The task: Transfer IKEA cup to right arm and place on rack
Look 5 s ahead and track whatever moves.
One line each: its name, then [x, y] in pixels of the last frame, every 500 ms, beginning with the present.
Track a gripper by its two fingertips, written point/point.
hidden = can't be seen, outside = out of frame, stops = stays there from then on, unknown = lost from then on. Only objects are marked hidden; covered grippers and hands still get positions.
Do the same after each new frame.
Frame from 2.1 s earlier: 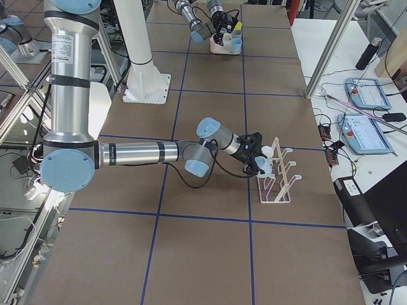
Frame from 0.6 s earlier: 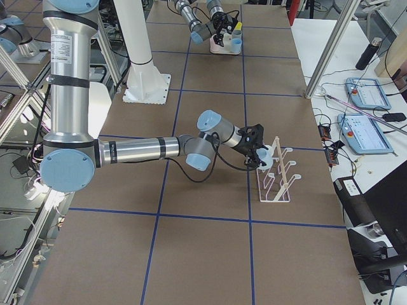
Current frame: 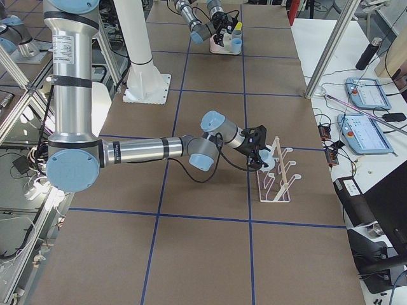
robot's left gripper: [222, 45]/[229, 33] [222, 45]/[229, 33] [223, 46]/[230, 35] [223, 46]/[230, 35] [223, 46]/[230, 34] [233, 44]/[236, 35] [238, 35]/[237, 32] [232, 28]/[231, 30] [223, 28]/[222, 32] [217, 33]/[216, 37] [214, 37]/[213, 41]
robot's right gripper: [269, 152]/[267, 166] [270, 153]/[268, 167] [272, 157]/[270, 170] [271, 157]/[270, 171] [271, 154]/[269, 172] [272, 146]/[271, 165] [263, 132]/[262, 150] [258, 127]/[257, 145] [254, 127]/[253, 145] [251, 125]/[249, 143] [248, 124]/[247, 142]

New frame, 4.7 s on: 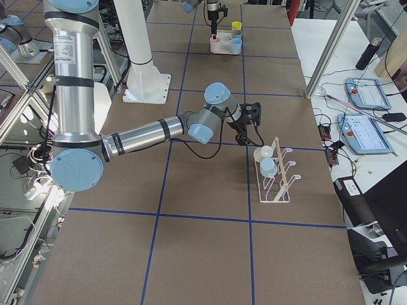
pink cup: [215, 44] [214, 44] [214, 44] [214, 38] [220, 37] [226, 37] [227, 32] [221, 23] [217, 19] [215, 18] [214, 18]
robot's left gripper: [215, 35]/[214, 39] [214, 38]/[213, 41] [214, 40]/[213, 41] [214, 34]/[214, 34] [222, 32]/[222, 32] [226, 41]/[226, 41] [224, 37]/[224, 37] [217, 29]/[217, 28] [213, 26]/[213, 26] stops
robot's right gripper: [249, 125]/[248, 143] [248, 124]/[247, 142] [247, 125]/[246, 143] [245, 122]/[245, 140] [235, 102]/[234, 121] [229, 72]/[224, 90] [227, 41]/[219, 59] [225, 22]/[216, 39] [225, 18]/[215, 35] stops

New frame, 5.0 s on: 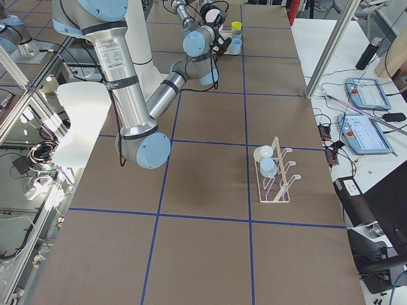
pink cup: [214, 18] [213, 18] [218, 24] [224, 30] hidden hidden hidden [261, 177] [267, 176] stops
robot's left gripper: [211, 26]/[211, 25] [211, 26]/[211, 26] [211, 29]/[213, 24] [214, 30]/[221, 15] [224, 30]/[230, 15] [229, 35]/[234, 20] [230, 37]/[235, 22] stops
robot's right gripper: [224, 17]/[214, 33] [223, 16]/[214, 31] [222, 16]/[214, 28] [226, 22]/[219, 35] [251, 58]/[243, 71] [261, 110]/[257, 124] [261, 149]/[261, 163] [266, 166]/[267, 181] [277, 164]/[278, 178] stops

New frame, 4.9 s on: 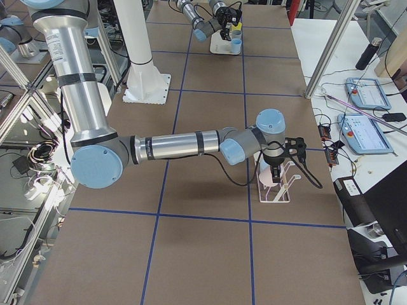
robot's left gripper: [230, 39]/[235, 25] [230, 39]/[235, 25] [230, 39]/[235, 25] [230, 39]/[235, 25] [230, 39]/[235, 25] [230, 39]/[235, 25] [238, 42]/[241, 30] [255, 29]/[255, 25] [252, 14]/[248, 17] [246, 10]/[242, 16] [240, 14]/[237, 19]
robot's right gripper: [275, 166]/[277, 180] [274, 166]/[276, 180] [274, 167]/[275, 181] [273, 168]/[274, 181] [271, 170]/[273, 183] [272, 169]/[274, 183] [274, 162]/[277, 180] [275, 158]/[278, 176] [272, 150]/[274, 169] [259, 146]/[262, 165] [254, 142]/[257, 161]

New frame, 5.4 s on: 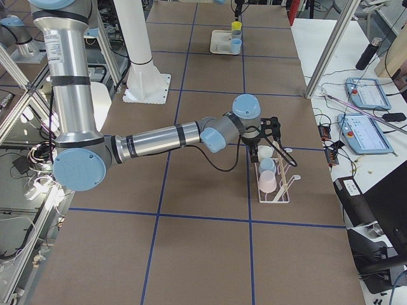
yellow cup: [237, 28] [237, 28] [237, 28] [237, 28] [239, 20] [243, 12] [243, 5] [239, 12] [231, 26] [230, 24] [230, 19]
robot's left gripper: [238, 16]/[236, 21] [238, 18]/[235, 22] [237, 21]/[234, 25] [236, 24]/[235, 26] [236, 23]/[236, 24] [243, 8]/[243, 8] outside [237, 9]/[237, 9] [229, 28]/[229, 28] [227, 27]/[227, 26] [228, 22]/[228, 22]
robot's right gripper: [252, 140]/[255, 159] [250, 139]/[252, 158] [249, 139]/[252, 158] [249, 139]/[251, 158] [249, 139]/[252, 158] [249, 137]/[252, 156] [248, 124]/[250, 143] [244, 95]/[243, 114] [241, 58]/[238, 77] [238, 44]/[233, 63] [237, 23]/[229, 42]

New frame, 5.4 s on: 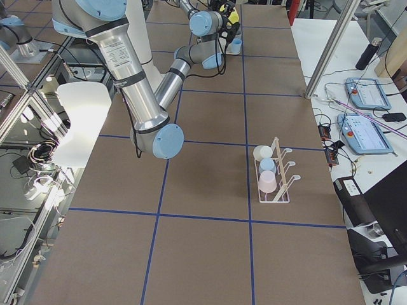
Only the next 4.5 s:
yellow cup: [230, 15] [228, 14] [226, 13] [225, 12] [225, 12] [236, 26] [256, 52] [277, 79] [286, 102] [296, 125]
robot's left gripper: [227, 20]/[227, 19] [224, 17]/[224, 16] [222, 18]/[222, 17] [222, 19]/[222, 18] [222, 20]/[222, 18] [222, 24]/[225, 12] [238, 21]/[240, 10] [248, 32]/[249, 24] [250, 33]/[250, 26] [250, 34]/[250, 28]
robot's right gripper: [233, 10]/[224, 29] [234, 8]/[224, 26] [234, 8]/[224, 26] [234, 8]/[224, 26] [233, 10]/[226, 23] [233, 14]/[226, 26] [251, 40]/[246, 53] [281, 73]/[278, 86] [306, 112]/[304, 124] [311, 128]/[309, 140]

